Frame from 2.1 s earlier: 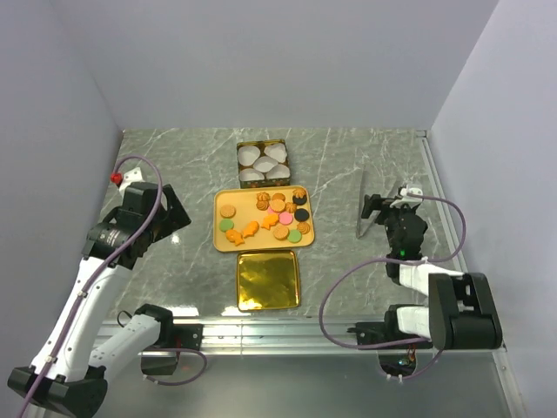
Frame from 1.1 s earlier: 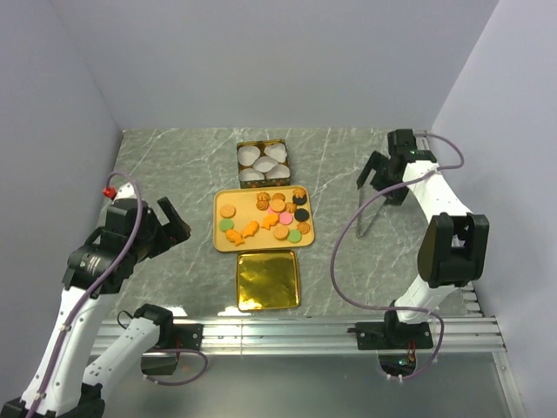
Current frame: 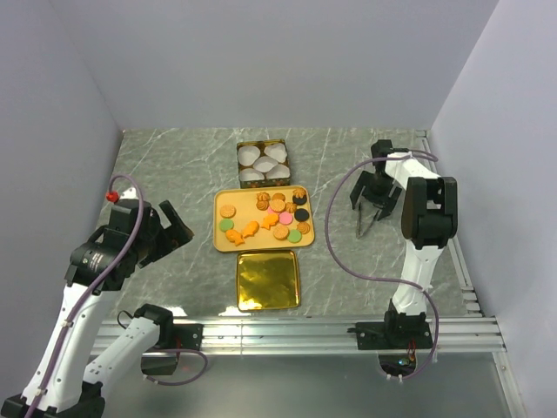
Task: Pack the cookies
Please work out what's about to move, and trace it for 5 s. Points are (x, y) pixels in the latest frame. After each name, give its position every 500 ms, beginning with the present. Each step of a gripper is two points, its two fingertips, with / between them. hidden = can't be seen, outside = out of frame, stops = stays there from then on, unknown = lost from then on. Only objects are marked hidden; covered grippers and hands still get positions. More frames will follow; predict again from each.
metal tongs: (372, 203) (375, 191) (379, 178) (351, 191) (311, 197) (299, 180) (302, 184) (303, 192) stops
robot's left gripper: (162, 250)/(191, 233) (161, 252)/(190, 235) (173, 249)/(201, 234) (174, 248)/(202, 235) (171, 250)/(200, 238) (170, 251)/(200, 239) (173, 250)/(203, 239) (174, 249)/(204, 239) (172, 250)/(202, 239) (173, 250)/(203, 240) (177, 251)/(207, 242)
robot's right gripper: (355, 208)/(378, 219) (361, 210)/(373, 216) (373, 180)/(386, 187) (347, 198)/(362, 202) (307, 209)/(323, 209) (297, 187)/(312, 187) (300, 192)/(314, 191) (302, 198)/(316, 196) (300, 207)/(314, 204) (302, 208)/(312, 206) (302, 203)/(312, 201)

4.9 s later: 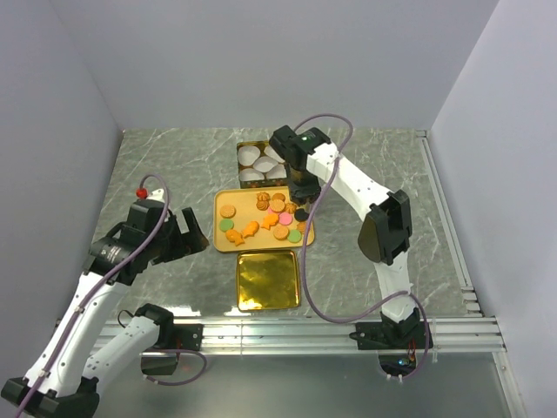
metal tongs: (302, 198) (305, 187) (297, 174) (286, 165) (281, 156) (278, 148) (282, 148) (279, 148) (279, 150) (282, 156) (282, 193)
robot's left gripper: (177, 251)/(207, 242) (180, 250)/(210, 241) (186, 246)/(216, 238) (182, 239)/(212, 231) (174, 234)/(206, 227) (169, 234)/(202, 226) (166, 234)/(199, 226) (164, 234)/(198, 225) (163, 235)/(196, 224) (163, 241)/(195, 230) (167, 239)/(199, 229)
robot's right gripper: (302, 204)/(312, 203) (303, 196)/(313, 195) (294, 178)/(305, 177) (285, 175)/(295, 174) (282, 161)/(292, 161) (277, 155)/(287, 155) (282, 153)/(291, 153) (279, 155)/(293, 154) (279, 158)/(294, 156) (282, 160)/(297, 159) (281, 197)/(295, 194)

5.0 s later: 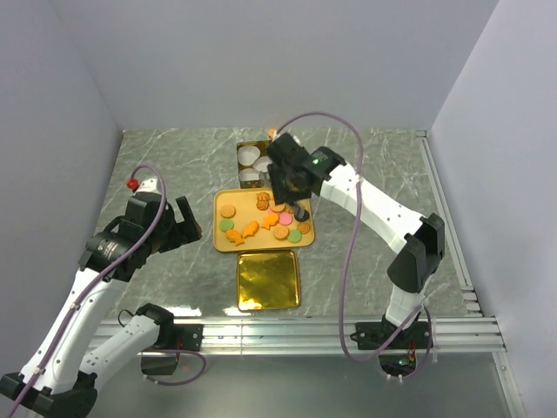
metal tongs: (282, 195) (288, 215) (290, 221) (284, 212) (283, 214) (282, 213) (282, 208) (279, 191) (269, 172) (260, 165) (259, 160)
robot's right gripper: (280, 201)/(294, 198) (286, 227)/(299, 224) (288, 228)/(304, 223) (282, 221)/(298, 216) (281, 221)/(296, 216) (280, 221)/(293, 216) (282, 217)/(293, 214) (278, 198)/(289, 195) (271, 181)/(283, 179) (258, 168)/(268, 168) (254, 166)/(264, 166)

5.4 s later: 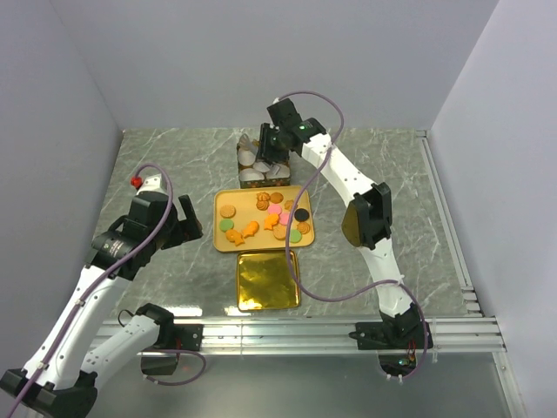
metal tongs: (259, 156) (259, 156) (259, 156) (261, 162) (265, 193) (269, 225) (266, 238) (261, 241) (259, 238) stops
robot's right gripper: (257, 161)/(267, 162) (257, 161)/(269, 163) (256, 161)/(269, 163) (259, 161)/(272, 163) (263, 183)/(278, 182) (266, 231)/(282, 228) (264, 245)/(280, 242) (261, 248)/(276, 245) (258, 244)/(273, 241) (259, 243)/(270, 240) (254, 243)/(268, 239)

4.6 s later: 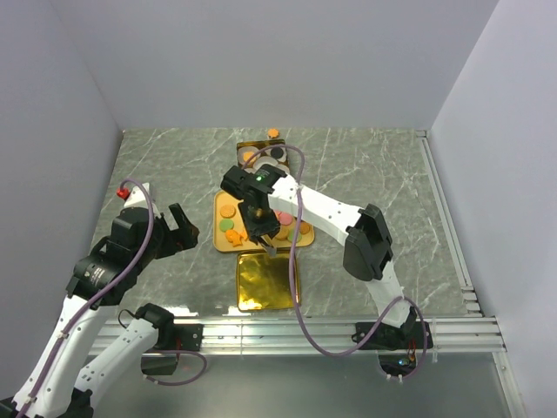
metal tongs: (259, 236) (256, 235) (260, 230) (265, 217) (278, 190) (277, 176) (276, 168) (273, 169) (274, 167) stops
orange fish-shaped cookie: (249, 230) (247, 230) (250, 225) (257, 213) (270, 181) (268, 166) (267, 160) (263, 162) stops
robot's right gripper: (258, 243)/(269, 239) (254, 245)/(268, 240) (257, 244)/(266, 241) (264, 225)/(273, 223) (278, 194)/(286, 194) (277, 180)/(285, 180) (276, 175)/(284, 176) (273, 178)/(280, 178) (273, 174)/(281, 175) stops

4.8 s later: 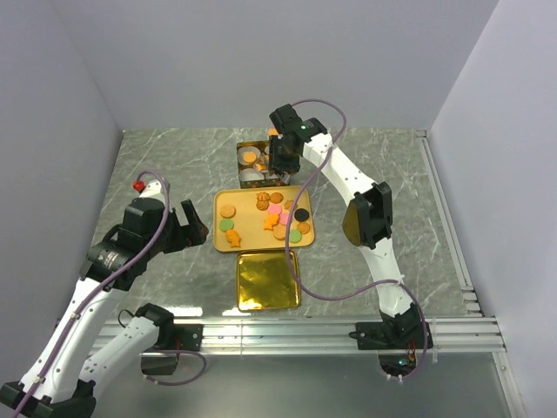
metal tongs: (274, 166) (276, 160) (261, 191) (253, 222) (252, 233) (249, 238) (246, 239) (248, 244) (246, 241) (246, 230) (264, 185)
robot's right gripper: (272, 174)/(284, 175) (272, 166)/(284, 168) (255, 190)/(268, 188) (254, 234)/(267, 228) (253, 246)/(266, 239) (254, 254)/(266, 246) (250, 253)/(262, 244) (249, 256)/(261, 247) (250, 254)/(258, 247) (250, 240)/(258, 235) (264, 190)/(273, 188)

